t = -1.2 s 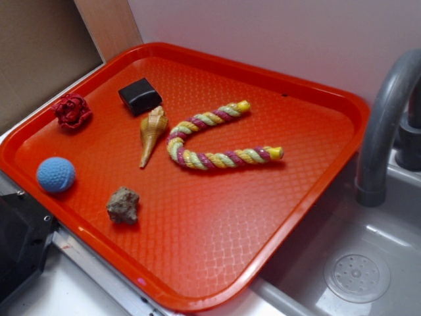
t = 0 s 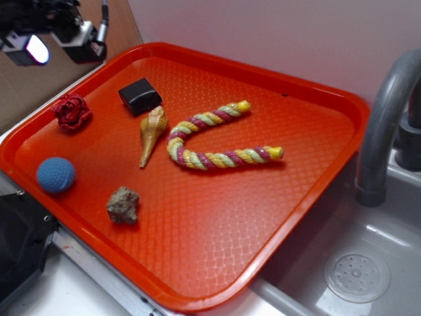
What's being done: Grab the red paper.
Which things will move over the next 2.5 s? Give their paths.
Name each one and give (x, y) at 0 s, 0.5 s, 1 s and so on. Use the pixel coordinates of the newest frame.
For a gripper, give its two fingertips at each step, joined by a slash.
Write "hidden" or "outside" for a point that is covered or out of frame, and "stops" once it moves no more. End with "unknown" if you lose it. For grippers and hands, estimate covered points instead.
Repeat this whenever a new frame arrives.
crumpled red paper: (72, 111) (75, 107) (78, 103) (81, 99) (73, 81) (55, 29)
black robot gripper: (38, 62)/(80, 60) (47, 77)/(86, 77) (56, 93)/(92, 95) (65, 105)/(97, 108) (58, 85)/(86, 90) (34, 31)/(62, 35)

